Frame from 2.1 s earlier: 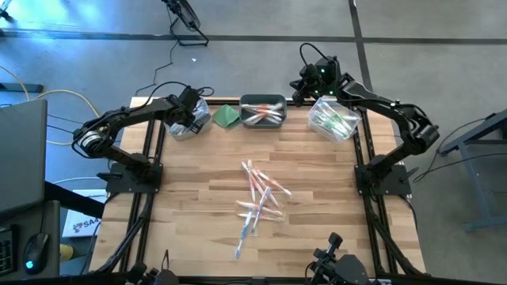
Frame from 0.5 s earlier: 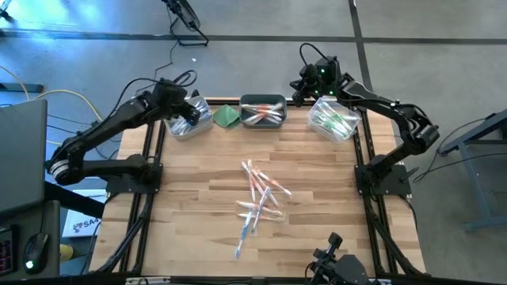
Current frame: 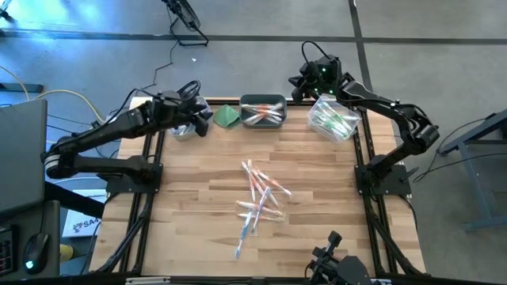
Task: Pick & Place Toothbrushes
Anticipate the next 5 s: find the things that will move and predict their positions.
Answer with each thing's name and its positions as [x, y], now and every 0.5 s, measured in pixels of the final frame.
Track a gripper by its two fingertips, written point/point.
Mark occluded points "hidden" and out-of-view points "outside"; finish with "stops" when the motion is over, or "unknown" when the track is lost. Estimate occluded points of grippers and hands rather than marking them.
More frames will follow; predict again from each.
robot's left gripper: [206, 107]/[212, 112] [216, 116]/[221, 122] [220, 118]/[224, 123] [224, 127]/[227, 133] [214, 119]/[220, 126] [196, 123]/[201, 131] [186, 123]/[190, 131] stops
robot's right gripper: [289, 79]/[289, 79] [289, 80]/[289, 79] [285, 85]/[285, 85] [279, 91]/[279, 91] [276, 95]/[276, 95] [275, 94]/[275, 94] [270, 102]/[270, 102] [265, 127]/[265, 127] [273, 141]/[273, 141] [283, 162]/[284, 160] [283, 175]/[286, 170]

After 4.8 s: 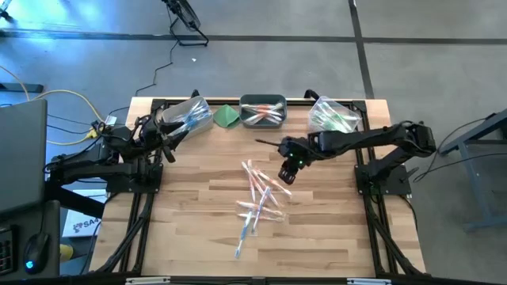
wrapped orange toothbrush: [273, 182] [273, 182] [273, 182] [273, 182] [273, 182] [272, 183] [276, 178] [275, 160] [274, 141] [272, 113] [266, 107]
robot's right gripper: [282, 169]/[285, 164] [282, 181]/[286, 176] [279, 189]/[281, 184] [279, 191]/[282, 185] [280, 190]/[282, 186] [281, 188]/[281, 188] [285, 183]/[285, 182] [286, 169]/[286, 169] [286, 154]/[286, 153] [282, 125]/[282, 125] [277, 116]/[278, 116]

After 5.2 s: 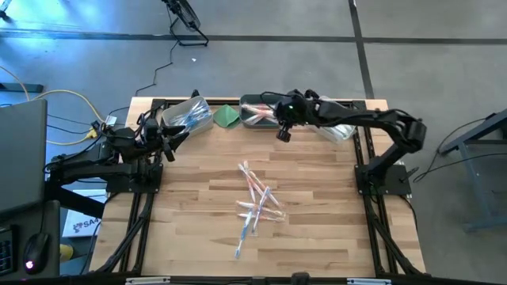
robot's right gripper: [275, 118]/[275, 118] [277, 114]/[277, 113] [279, 112]/[279, 112] [278, 113]/[278, 112] [279, 112]/[279, 109] [280, 112]/[280, 108] [270, 111]/[271, 103] [274, 103]/[275, 95] [274, 97]/[275, 89] [266, 123]/[267, 116] [264, 122]/[265, 115]

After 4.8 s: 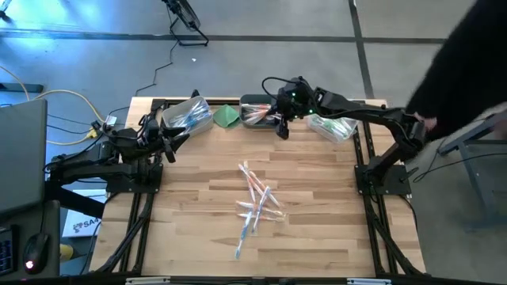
robot's left gripper: [186, 129]/[190, 135] [186, 128]/[190, 133] [186, 128]/[189, 133] [186, 129]/[189, 133] [186, 128]/[189, 133] [187, 129]/[190, 134] [187, 129]/[190, 135] [187, 129]/[190, 135] [188, 131]/[191, 137] [188, 132]/[191, 138] [192, 142]/[193, 149]
robot's right gripper: [264, 123]/[265, 116] [262, 118]/[263, 110] [259, 114]/[260, 106] [259, 114]/[260, 106] [262, 120]/[263, 112] [260, 118]/[261, 111] [257, 122]/[259, 116] [253, 135]/[255, 128] [265, 152]/[267, 146] [260, 153]/[264, 146] [256, 162]/[259, 155]

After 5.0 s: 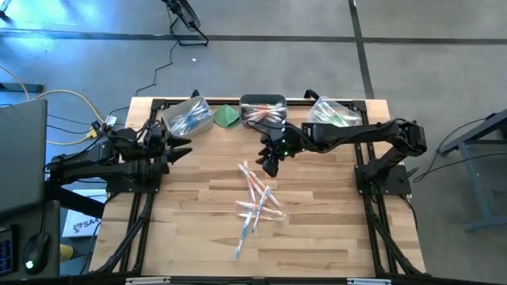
wrapped blue toothbrush: [260, 209] [260, 209] [260, 209] [260, 209] [254, 205] [255, 191] [253, 156] [249, 118] [247, 97] [248, 90] [249, 89]
wrapped blue toothbrush: [244, 233] [244, 233] [244, 233] [244, 233] [239, 228] [230, 222] stops
robot's left gripper: [192, 142]/[193, 149] [193, 142]/[193, 150] [192, 142]/[193, 150] [192, 142]/[193, 150] [192, 142]/[193, 150] [192, 142]/[193, 150] [192, 140]/[193, 147] [188, 128]/[190, 135] [194, 122]/[197, 129] [206, 113]/[210, 121] [210, 99]/[213, 105]
robot's right gripper: [256, 162]/[259, 155] [267, 186]/[267, 178] [266, 203]/[262, 195] [265, 198]/[260, 191] [265, 194]/[263, 191] [266, 185]/[266, 184] [268, 153]/[268, 152] [258, 123]/[258, 122] [257, 105]/[257, 104] [260, 99]/[260, 98] [260, 99]/[260, 99]

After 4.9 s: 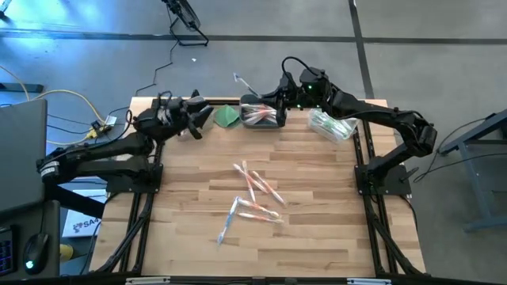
wrapped blue toothbrush: [250, 89] [248, 90] [247, 92] [247, 93] [246, 93] [245, 93] [245, 93] [245, 94] [246, 96] [241, 98] [223, 98]
robot's left gripper: [210, 102]/[213, 108] [223, 91]/[226, 97] [238, 80]/[241, 88] [242, 81]/[244, 89] [242, 82]/[244, 90] [243, 84]/[244, 88] [243, 86]/[243, 87] [243, 86]/[244, 87] [244, 87]/[244, 88] [242, 88]/[242, 88] [220, 87]/[221, 88]
robot's right gripper: [260, 99]/[260, 99] [258, 100]/[258, 99] [257, 101]/[257, 101] [257, 102]/[257, 101] [257, 102]/[257, 101] [255, 103]/[255, 103] [254, 102]/[255, 102] [254, 102]/[255, 101] [255, 104]/[257, 96] [277, 89]/[282, 79] [288, 79]/[295, 69]

